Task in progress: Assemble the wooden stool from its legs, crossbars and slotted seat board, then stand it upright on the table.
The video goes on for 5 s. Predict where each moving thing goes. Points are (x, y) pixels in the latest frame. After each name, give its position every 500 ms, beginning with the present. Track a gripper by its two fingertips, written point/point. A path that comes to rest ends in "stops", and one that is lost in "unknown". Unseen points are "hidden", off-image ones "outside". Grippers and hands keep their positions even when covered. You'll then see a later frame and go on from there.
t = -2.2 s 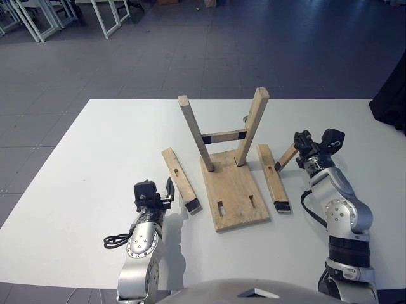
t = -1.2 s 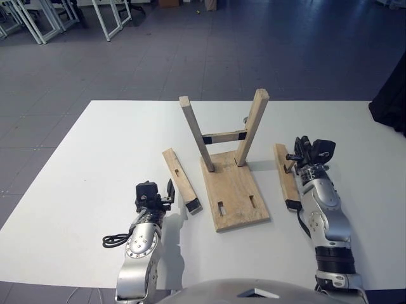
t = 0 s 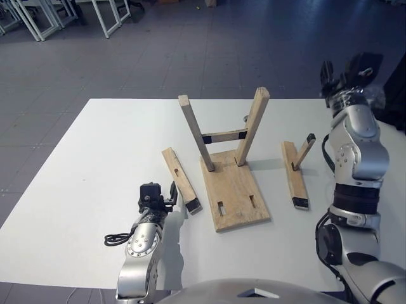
wooden stool seat with two legs: (230, 166) (230, 166) (230, 166) (230, 166) (230, 166) (230, 166) (230, 166) (230, 166) (230, 166) (228, 162) (226, 153)
wooden crossbar with black ends: (303, 152) (301, 153) (299, 154) (304, 153) (327, 27) (222, 96) (226, 109) (216, 141) (221, 173) (224, 174) (232, 170)
slotted wooden leg: (295, 175) (295, 175) (294, 176) (299, 175) (275, 54) (173, 141) (176, 152) (174, 163) (181, 183) (185, 182) (195, 173)
left gripper: (152, 182)/(174, 181) (153, 181)/(175, 180) (150, 186)/(172, 184) (143, 180)/(166, 177) (202, 131)/(208, 139) (219, 145)/(212, 151) (209, 150)/(202, 155) (195, 161)/(203, 171) (201, 179)/(206, 196) (204, 179)/(209, 195) (211, 171)/(214, 187)
right gripper: (326, 61)/(359, 56) (350, 67)/(384, 65) (287, 199)/(313, 197) (296, 189)/(311, 187) (281, 103)/(298, 101) (219, 186)/(230, 167) (224, 193)/(228, 176) (261, 198)/(270, 183) (258, 224)/(270, 206) (256, 223)/(267, 205) (252, 221)/(264, 203)

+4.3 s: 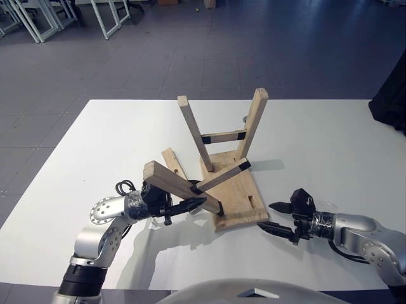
wooden stool seat with two legs: (229, 166) (227, 157) (225, 148) (226, 146) stops
wooden crossbar with black ends: (221, 176) (229, 172) (236, 167) (235, 166) stops
slotted wooden leg: (181, 186) (191, 177) (200, 167) (200, 165) stops
slotted wooden leg: (181, 181) (181, 181) (181, 181) (181, 181) (181, 181) (181, 180) (176, 181) (173, 180) (172, 151) (204, 62) (223, 65)
left gripper: (202, 182)/(207, 199) (208, 174)/(212, 190) (214, 166)/(218, 182) (188, 171)/(195, 189) (162, 177)/(172, 197) (170, 166)/(192, 168) (165, 184)/(188, 184) (163, 187)/(178, 188) (162, 165)/(174, 167) (183, 96)/(190, 102) (193, 100)/(201, 108)
right gripper: (257, 224)/(268, 205) (253, 222)/(265, 204) (250, 220)/(262, 203) (250, 219)/(263, 202) (251, 217)/(264, 201) (247, 213)/(263, 199) (245, 213)/(261, 199) (247, 209)/(265, 196) (262, 168)/(277, 162) (249, 58)/(243, 67) (225, 75)/(229, 77)

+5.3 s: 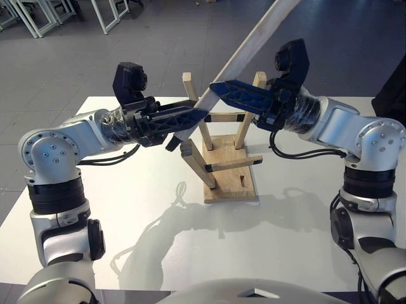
wooden stool seat with two legs: (227, 144) (227, 144) (227, 144) (227, 144) (227, 144) (227, 144) (227, 144) (232, 138) (240, 124) stops
wooden crossbar with black ends: (234, 164) (234, 164) (234, 164) (234, 164) (234, 164) (234, 165) (234, 165) (233, 154) (228, 134) stops
slotted wooden leg: (199, 162) (199, 162) (198, 162) (197, 163) (197, 163) (197, 164) (198, 163) (199, 149) (198, 122) stops
slotted wooden leg: (235, 67) (240, 69) (276, 95) (316, 125) (308, 138) (292, 148) (279, 156) (270, 151) (260, 136) stops
left gripper: (200, 103)/(208, 113) (200, 106)/(210, 118) (189, 118)/(200, 129) (177, 132)/(188, 140) (177, 140)/(188, 147) (178, 146)/(190, 154) (178, 150)/(190, 158) (167, 145)/(183, 151) (173, 132)/(193, 138) (207, 109)/(229, 115) (223, 112)/(242, 118)
right gripper: (209, 85)/(219, 84) (204, 88)/(215, 86) (241, 112)/(249, 107) (285, 139)/(288, 131) (279, 154)/(282, 142) (266, 166)/(268, 151) (256, 175)/(257, 157) (249, 167)/(254, 152) (240, 150)/(250, 138) stops

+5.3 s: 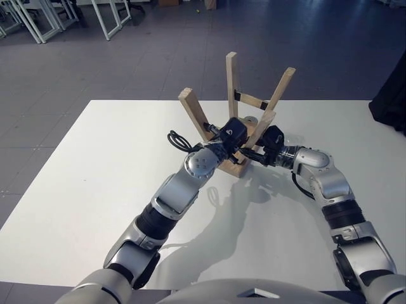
wooden stool seat with two legs: (242, 122) (242, 122) (244, 127) (247, 136) (246, 140) (245, 143) (244, 142) (246, 140) (245, 138) stops
wooden crossbar with black ends: (228, 133) (226, 134) (230, 140) (238, 152) (240, 161) (241, 165) (241, 164) (242, 161) (239, 159) (236, 158) (236, 158)
slotted wooden leg: (198, 120) (196, 120) (199, 125) (205, 138) (205, 149) (206, 155) (206, 154) (208, 151) (205, 148) stops
slotted wooden leg: (257, 137) (255, 136) (260, 141) (273, 153) (278, 159) (280, 163) (279, 162) (279, 159) (275, 157) (272, 155) (271, 155)
left gripper: (226, 137)/(244, 147) (221, 125)/(235, 129) (217, 87)/(232, 87) (208, 64)/(225, 65) (183, 124)/(201, 126) (171, 160)/(191, 163) (180, 161)/(200, 164) (178, 153)/(199, 156) (159, 114)/(184, 117) (241, 97)/(264, 102) (216, 126)/(237, 132)
right gripper: (238, 149)/(248, 137) (237, 150)/(246, 138) (242, 157)/(250, 144) (252, 169)/(260, 154) (256, 176)/(261, 160) (257, 180)/(262, 163) (257, 179)/(262, 162) (258, 176)/(263, 159) (255, 174)/(261, 157) (252, 172)/(259, 156) (252, 172)/(259, 156)

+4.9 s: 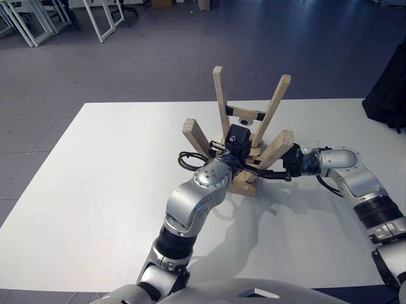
wooden stool seat with two legs: (242, 137) (242, 137) (236, 137) (225, 135) (216, 134) (216, 134) (216, 134) (216, 134) (213, 134) (206, 139) (206, 139)
wooden crossbar with black ends: (236, 158) (236, 157) (231, 157) (223, 156) (216, 155) (216, 155) (216, 155) (216, 155) (206, 152) (166, 150) (166, 150)
slotted wooden leg: (202, 146) (202, 146) (197, 147) (189, 148) (182, 149) (182, 149) (183, 149) (183, 148) (175, 144) (143, 133) (143, 133)
slotted wooden leg: (271, 155) (271, 155) (266, 153) (258, 150) (251, 147) (251, 147) (252, 147) (252, 146) (239, 147) (188, 160) (188, 160)
left gripper: (232, 147)/(251, 155) (152, 42)/(178, 44) (134, 42)/(160, 43) (157, 111)/(177, 115) (176, 168)/(191, 175) (181, 176)/(195, 182) (195, 178)/(208, 185) (197, 179)/(210, 186) (190, 182)/(203, 189) (170, 184)/(183, 191) (184, 165)/(199, 173)
right gripper: (252, 172)/(259, 156) (251, 173)/(259, 156) (248, 172)/(255, 155) (242, 170)/(249, 152) (245, 165)/(252, 146) (269, 127)/(282, 110) (243, 41)/(274, 45) (248, 90)/(278, 88) (277, 107)/(311, 95) (216, 116)/(247, 88) (247, 118)/(277, 96)

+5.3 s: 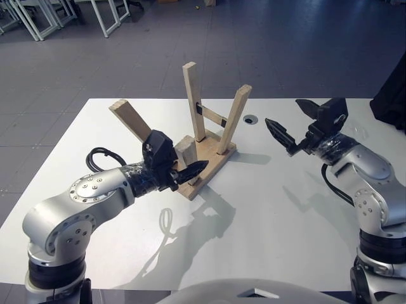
wooden stool seat with two legs: (206, 139) (220, 150) (223, 153) (224, 152) (217, 161) (228, 189) (228, 187) (228, 187) (226, 180) (223, 169) (220, 157)
wooden crossbar with black ends: (166, 150) (168, 153) (168, 151) (169, 149) (182, 151) (198, 157) (200, 154) (200, 154) (196, 150) (188, 144) (180, 137)
slotted wooden leg: (143, 133) (152, 130) (159, 129) (160, 127) (183, 134) (199, 171) (201, 170) (201, 170) (197, 168) (190, 164) (183, 160)
slotted wooden leg: (188, 160) (180, 172) (169, 172) (168, 170) (171, 163) (191, 141) (195, 139) (195, 139) (191, 134) (185, 127) (178, 120)
left gripper: (192, 154)/(209, 161) (176, 158)/(191, 174) (162, 155)/(176, 176) (162, 156)/(179, 177) (164, 154)/(178, 170) (164, 147)/(166, 152) (148, 153)/(147, 164) (164, 165)/(168, 184) (168, 168)/(174, 187) (165, 164)/(171, 178) (162, 161)/(168, 169)
right gripper: (265, 118)/(296, 100) (290, 181)/(299, 154) (275, 167)/(277, 137) (248, 156)/(255, 136) (245, 165)/(257, 153) (265, 150)/(271, 147) (293, 150)/(300, 144) (261, 211)/(269, 186) (252, 221)/(260, 193) (259, 196)/(266, 177) (266, 171)/(272, 161)

